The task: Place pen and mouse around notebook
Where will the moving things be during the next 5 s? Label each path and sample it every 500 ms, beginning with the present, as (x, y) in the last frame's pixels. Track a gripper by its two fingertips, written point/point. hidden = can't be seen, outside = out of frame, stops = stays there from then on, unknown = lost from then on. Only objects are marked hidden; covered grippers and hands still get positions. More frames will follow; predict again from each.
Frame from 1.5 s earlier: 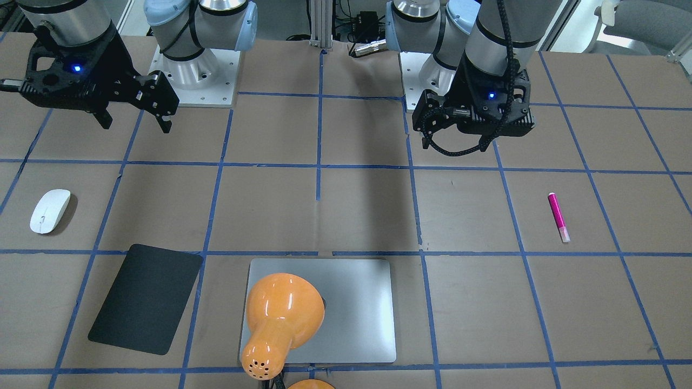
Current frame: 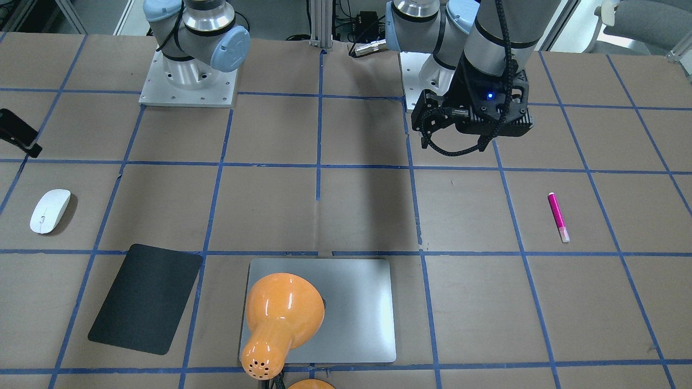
pink pen: (558, 217) (558, 217) (558, 217) (558, 217) (558, 217) (557, 218) (556, 218) (513, 211) (467, 203) (389, 192) (363, 197)
white computer mouse: (50, 211) (50, 211) (50, 211) (50, 211) (50, 211) (49, 211) (49, 211) (42, 211) (35, 212) (36, 236) (69, 258)
robot's left gripper: (477, 148)/(425, 146) (509, 160)/(459, 156) (566, 184)/(523, 183) (579, 198)/(542, 198) (571, 208)/(539, 209) (561, 211)/(544, 213) (554, 212)/(549, 212) (534, 205)/(528, 205) (465, 194)/(460, 195) (385, 187)/(382, 191) (325, 182)/(323, 187)
robot's right gripper: (39, 154)/outside (30, 191)/outside (46, 214)/(7, 208) (60, 219)/(23, 214) (64, 217)/(27, 212) (65, 214)/(28, 208) (65, 212)/(34, 208) (62, 212)/(37, 208) (51, 213)/(26, 209) (53, 238)/(26, 233) (91, 285)/(63, 279)

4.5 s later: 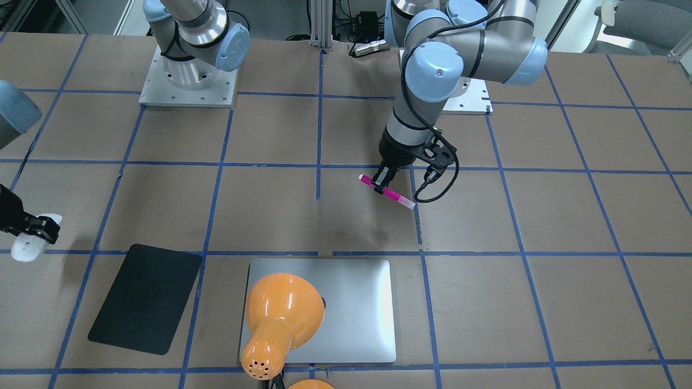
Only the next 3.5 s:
pink pen: (386, 191) (362, 197) (339, 203) (315, 210) stops
white computer mouse: (36, 237) (71, 259) (106, 282) (141, 304) stops
robot's left gripper: (382, 186)/(379, 191) (323, 182)/(322, 188) (310, 199)/(309, 204) (314, 203)/(311, 222) (345, 190)/(334, 224) (400, 155)/(368, 179) (449, 132)/(402, 134) (455, 126)/(406, 123)
robot's right gripper: (54, 239)/(26, 234) (94, 287)/(66, 281) (147, 313)/(119, 307) (158, 305)/(127, 299) (151, 296)/(106, 288) (163, 186)/(112, 177) (178, 141)/(126, 133) (175, 138)/(122, 130)

